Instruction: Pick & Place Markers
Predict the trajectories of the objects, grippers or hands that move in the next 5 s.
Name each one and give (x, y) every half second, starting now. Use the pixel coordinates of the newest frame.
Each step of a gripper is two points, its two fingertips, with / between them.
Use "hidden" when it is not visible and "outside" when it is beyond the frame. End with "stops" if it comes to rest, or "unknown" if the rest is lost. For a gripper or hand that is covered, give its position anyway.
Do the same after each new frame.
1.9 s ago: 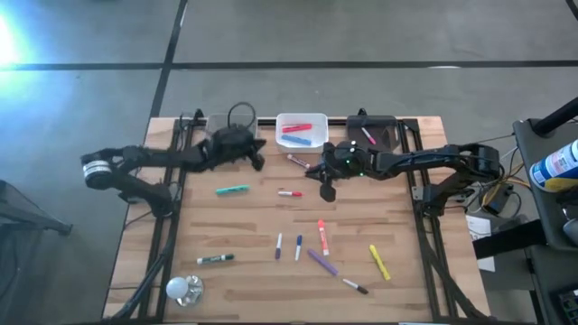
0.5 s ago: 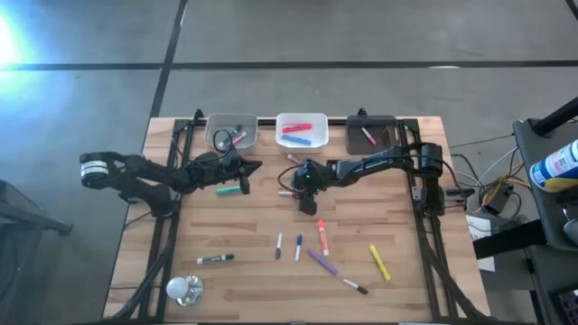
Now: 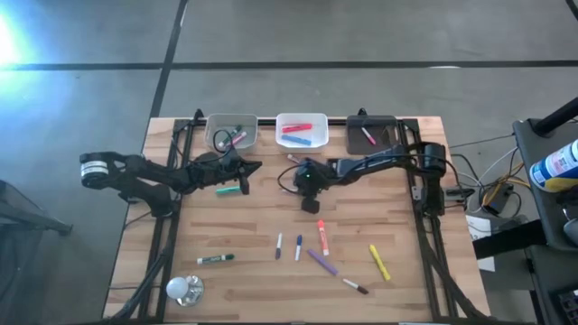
thin white marker with red cap: (290, 193) (327, 170) (355, 143) hidden (357, 143) stops
robot's left gripper: (262, 164)/(262, 164) (262, 164)/(262, 164) (262, 164)/(262, 164) (262, 164)/(262, 164) (263, 165)/(263, 165) (268, 172)/(268, 172) (272, 174)/(272, 174) (271, 185)/(271, 185) (274, 200)/(274, 201) (281, 213)/(281, 213) (277, 225)/(278, 226)
robot's right gripper: (299, 193)/(299, 191) (328, 169)/(329, 167) (367, 134)/(368, 133) (364, 141)/(367, 139) (364, 134)/(368, 131) (359, 141)/(359, 140) (358, 156)/(358, 156) (354, 168)/(354, 168) (352, 175)/(352, 175) (350, 178)/(350, 178) (342, 180)/(342, 180)

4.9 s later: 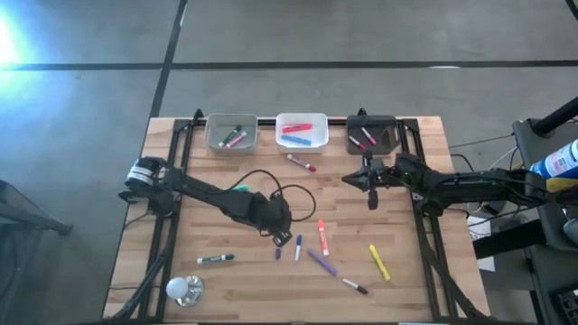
thin white marker with purple cap: (278, 246) (278, 246) (278, 246) (278, 246) hidden hidden hidden hidden (308, 170) (308, 171) hidden
robot's left gripper: (280, 223)/(280, 223) (273, 235)/(278, 239) (276, 239)/(282, 243) (275, 239)/(281, 242) (273, 238)/(276, 240) (270, 220)/(272, 221) (309, 187)/(310, 188) (309, 164)/(309, 165) (309, 162)/(309, 163) (305, 162)/(306, 166) (289, 166)/(291, 173)
robot's right gripper: (342, 179)/(342, 179) (342, 180)/(342, 180) (342, 181)/(342, 181) (342, 181)/(342, 181) (342, 181)/(342, 181) (342, 182)/(342, 182) (341, 182)/(341, 181) (324, 179)/(322, 172) (304, 175)/(303, 167) (308, 170)/(308, 168) (355, 126)/(356, 125)

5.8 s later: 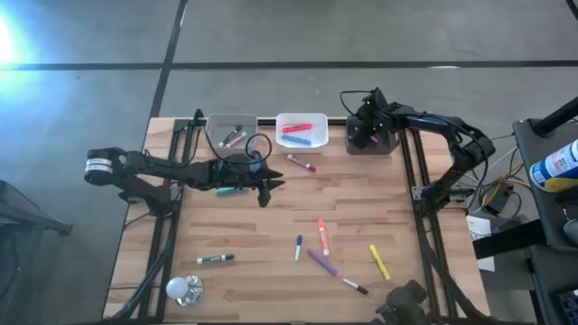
thick orange marker: (323, 237) (323, 237) (323, 237) (323, 237) (323, 237) (323, 237) (323, 237) (323, 237) (323, 237) (331, 237) (319, 204)
robot's left gripper: (283, 175)/(285, 181) (282, 174)/(284, 180) (284, 170)/(284, 170) (284, 169)/(284, 169) (283, 171)/(283, 171) (281, 173)/(281, 173) (277, 175)/(277, 176) (276, 182)/(276, 182) stops
robot's right gripper: (360, 132)/(364, 127) (357, 134)/(357, 134) (350, 151)/(350, 151) (344, 171)/(344, 171) (344, 187)/(344, 187) (353, 199)/(353, 199) (359, 216)/(361, 212) (336, 226)/(344, 220) (317, 229)/(324, 224) (320, 225)/(321, 224) (311, 200)/(312, 198)

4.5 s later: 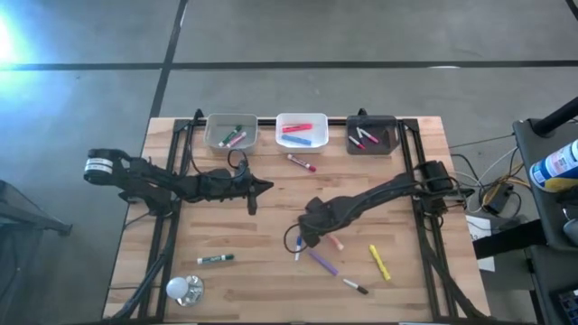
thick orange marker: (331, 237) (319, 204) (310, 190) (305, 192) (303, 190) (271, 159) (237, 128) hidden (235, 137) stops
robot's left gripper: (274, 185)/(274, 185) (275, 181)/(276, 184) (291, 190)/(291, 195) (308, 192)/(308, 198) (308, 190)/(308, 193) (271, 156)/(273, 159) (230, 130)/(233, 131) (231, 134)/(233, 135) (229, 130)/(235, 134) (250, 154)/(250, 155) (246, 184)/(248, 187)
robot's right gripper: (320, 225)/(321, 224) (311, 200)/(312, 198) (307, 182)/(307, 179) (304, 184)/(304, 181) (304, 185)/(304, 177) (311, 184)/(313, 174) (307, 189)/(308, 184) (301, 193)/(302, 190) (302, 193)/(303, 190) (322, 192)/(322, 192) (325, 193)/(325, 193)

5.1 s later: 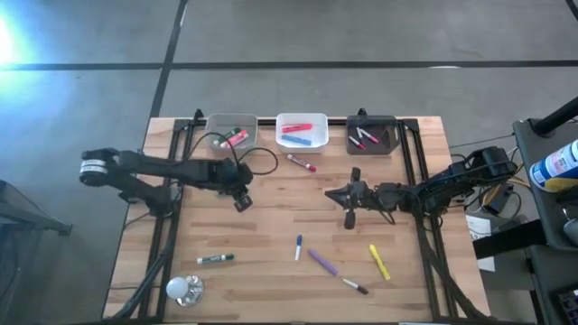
teal highlighter: (232, 190) (232, 191) (232, 194) (253, 174) (274, 154) (295, 134) (299, 133) (302, 132) stops
robot's left gripper: (246, 185)/(248, 189) (244, 187)/(247, 193) (246, 189)/(247, 192) (274, 138)/(276, 141) (305, 113)/(307, 116) (308, 126)/(310, 129) (299, 118)/(302, 123) (283, 168)/(284, 168) (274, 181)/(274, 181) (275, 187)/(275, 187) (276, 188)/(276, 188)
robot's right gripper: (325, 194)/(325, 193) (324, 194)/(324, 194) (324, 194)/(324, 194) (324, 194)/(324, 194) (324, 194)/(324, 194) (324, 194)/(324, 194) (324, 194)/(324, 194) (320, 200)/(320, 200) (344, 251)/(345, 249) (353, 292)/(356, 281) (355, 289)/(356, 285)

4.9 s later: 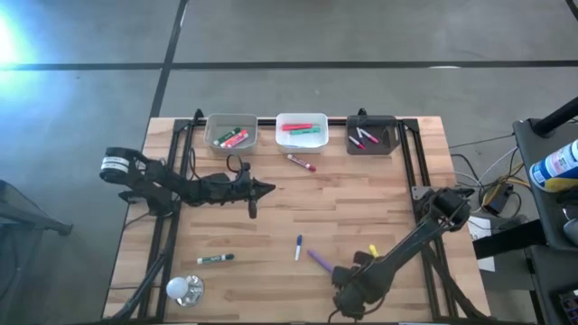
robot's right gripper: (353, 291)/(355, 284) (356, 286)/(357, 284) (339, 205)/(340, 203) (353, 138)/(354, 136) (361, 140)/(362, 139) (361, 140)/(362, 139) (358, 141)/(360, 138) (356, 133)/(358, 132) (340, 176)/(340, 175) (332, 240)/(336, 231) (315, 259)/(321, 248)

